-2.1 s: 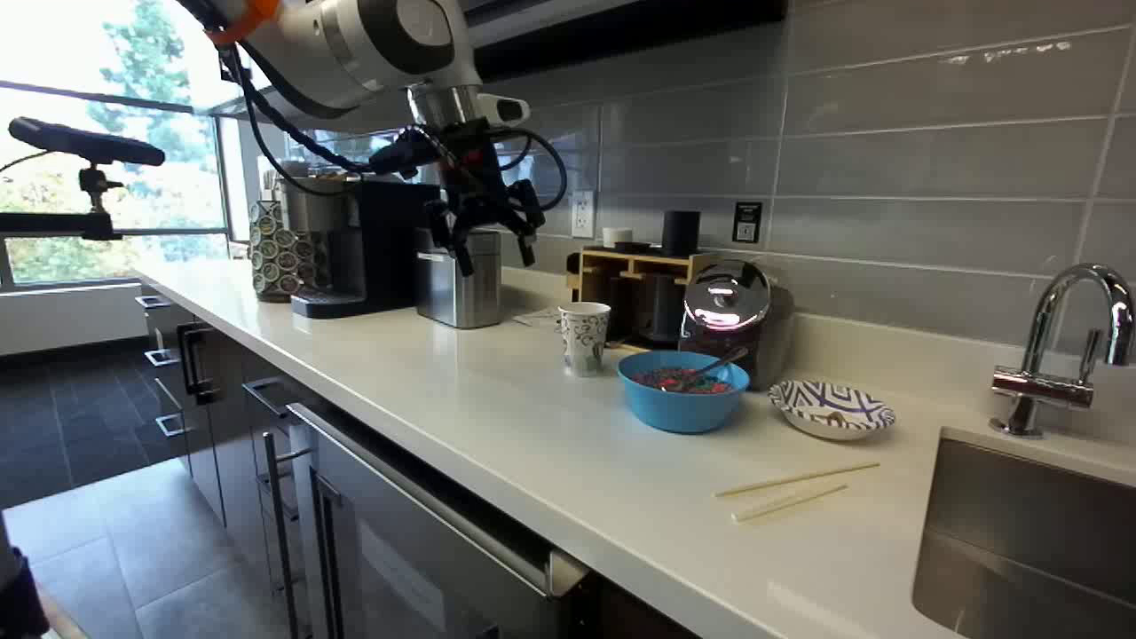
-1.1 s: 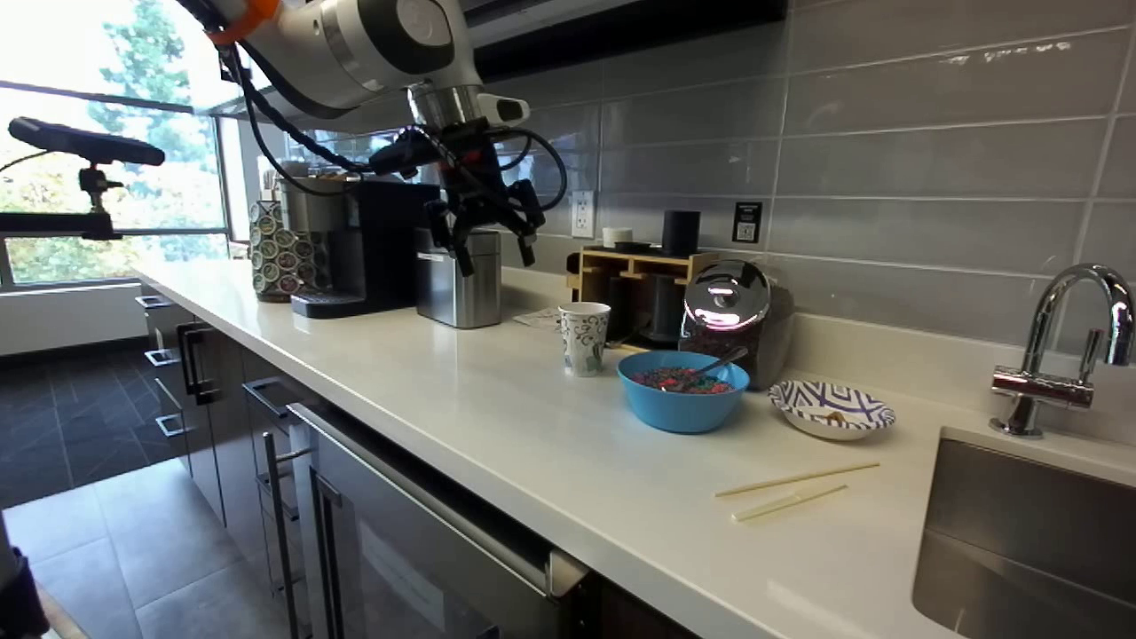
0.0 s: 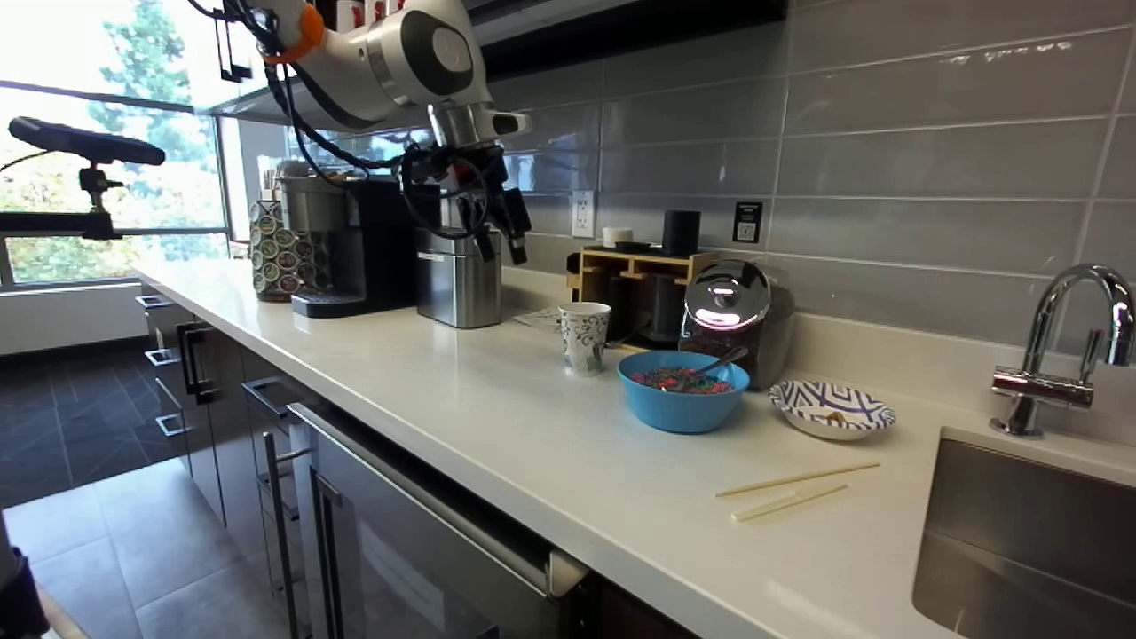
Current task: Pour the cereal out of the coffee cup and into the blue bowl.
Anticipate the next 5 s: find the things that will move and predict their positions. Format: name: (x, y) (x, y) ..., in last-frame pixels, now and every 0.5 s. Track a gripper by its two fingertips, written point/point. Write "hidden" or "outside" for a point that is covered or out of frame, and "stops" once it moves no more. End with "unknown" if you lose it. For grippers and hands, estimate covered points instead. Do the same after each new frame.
white patterned paper cup: (582, 335) (582, 335) (582, 335) (582, 335) (582, 335) (582, 335) (582, 335) (583, 335) (573, 328) (578, 299) (591, 293)
gripper: (522, 262)/(491, 260) (545, 266)/(531, 256) (578, 280)/(568, 266) (589, 297)/(580, 283) (590, 304)/(580, 290) (583, 315)/(578, 308) (586, 320)/(581, 314) (583, 322)/(583, 322) (579, 315)/(579, 315) (584, 286)/(584, 286) (601, 276)/(601, 275)

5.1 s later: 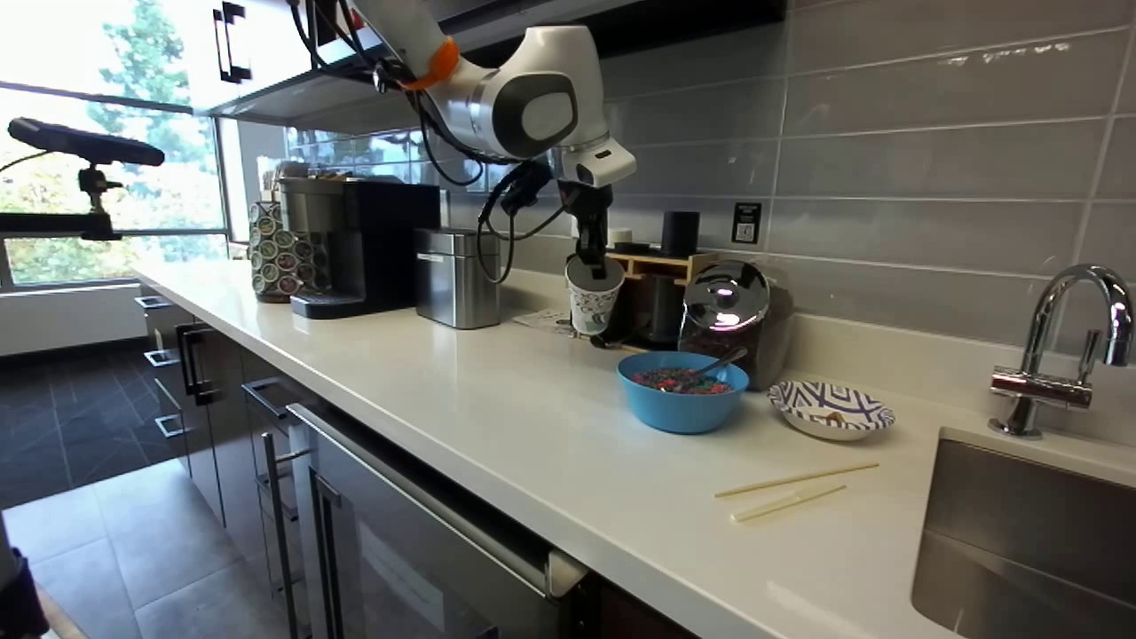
white patterned paper cup: (593, 293) (612, 276) (631, 259) (650, 245) (655, 241) (651, 241) (646, 246) (640, 249) (646, 249) (657, 254) (664, 258)
gripper: (601, 275)/(601, 275) (623, 260)/(623, 260) (639, 244)/(639, 244) (662, 225)/(662, 225) (668, 223)/(668, 223) (653, 230)/(653, 230) (655, 232)/(655, 232) (648, 238)/(648, 238) (662, 233)/(662, 233) (674, 241)/(674, 241) (682, 241)/(682, 241)

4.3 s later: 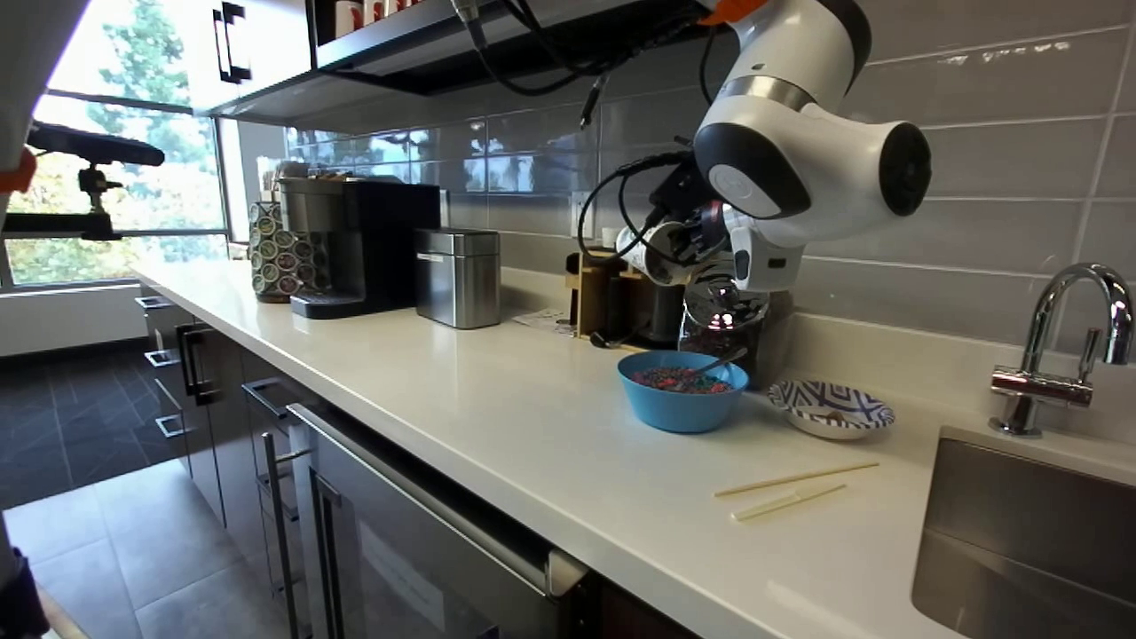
white patterned paper cup: (655, 252) (662, 257) (668, 261) (672, 265) (672, 266) (672, 266) (674, 266) (675, 265) (667, 263) (643, 259) (620, 255)
gripper: (671, 239)/(671, 238) (677, 239)/(677, 239) (692, 250)/(693, 250) (692, 258)/(692, 258) (691, 260)/(691, 260) (690, 260)/(690, 260) (691, 262)/(691, 262) (692, 264)/(692, 264) (694, 264)/(694, 264) (671, 243)/(671, 243) (630, 232)/(630, 232)

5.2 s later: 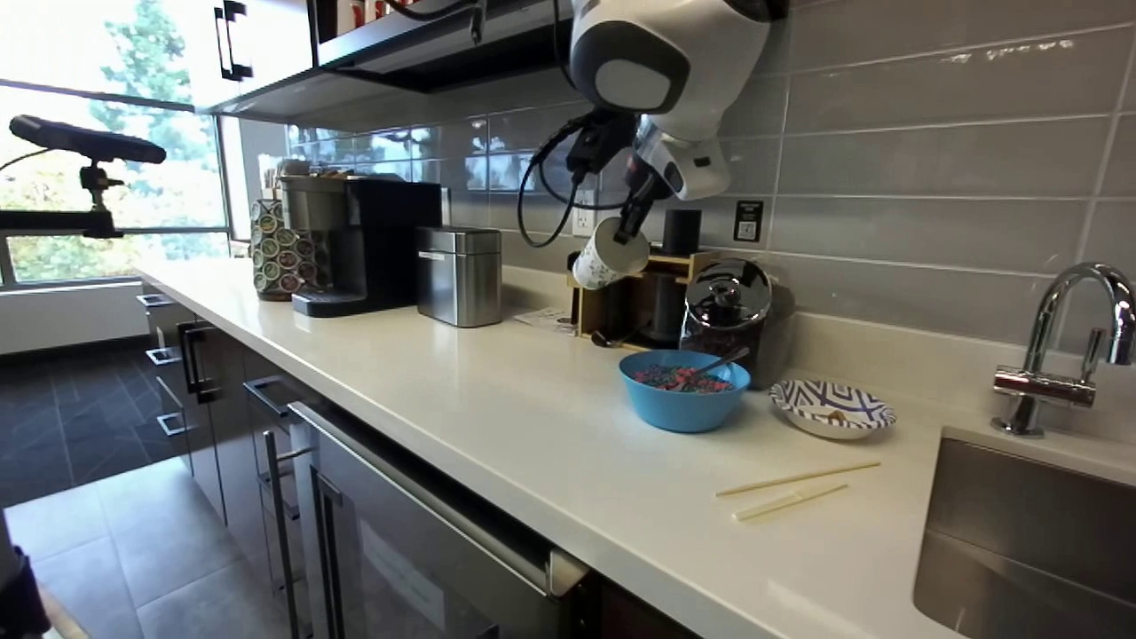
white patterned paper cup: (611, 254) (584, 284) (570, 297) (561, 301) (553, 305) (554, 312) (558, 322) (561, 332) stops
gripper: (618, 242)/(618, 242) (587, 269)/(587, 269) (573, 283)/(573, 283) (562, 290)/(562, 290) (543, 289)/(543, 289) (544, 296)/(544, 296) (547, 311)/(547, 311) (555, 318)/(548, 317) (557, 294)/(530, 293) (550, 236)/(522, 234) (548, 235)/(521, 233)

